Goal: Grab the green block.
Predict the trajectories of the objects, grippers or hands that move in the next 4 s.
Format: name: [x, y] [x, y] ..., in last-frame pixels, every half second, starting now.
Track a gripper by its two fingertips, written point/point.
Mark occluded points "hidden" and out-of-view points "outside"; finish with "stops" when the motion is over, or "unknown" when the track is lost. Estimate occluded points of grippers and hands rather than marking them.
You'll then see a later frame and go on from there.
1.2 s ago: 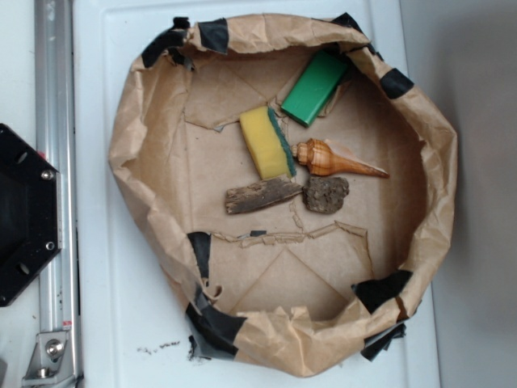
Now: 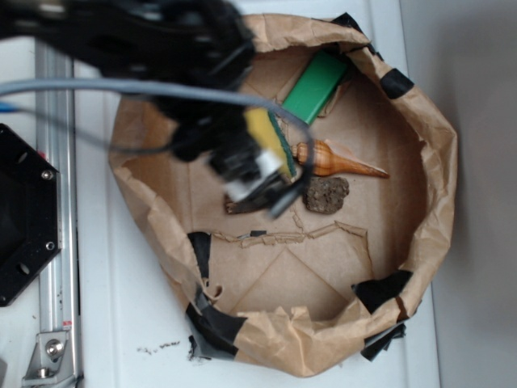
green block: [315, 88] [315, 88] [315, 88] [315, 88] [315, 88] [315, 88] [317, 91] [304, 122] [296, 141]
yellow and green sponge: [267, 144] [267, 144] [267, 144] [267, 144] [266, 144] [263, 144] [263, 144] [253, 147] [247, 149]
orange spiral seashell: [334, 159] [334, 159] [334, 159] [333, 160] [332, 161] [327, 162] [326, 163] [315, 160] [309, 158]
black robot gripper: [249, 184]/[202, 121] [314, 166]/[269, 103] [320, 151]/[273, 91] [314, 136]/[262, 82] [311, 132]/[252, 84] [331, 131]/[269, 88] [326, 120]/[283, 95] [308, 151]/[287, 108] [297, 170]/[290, 116]

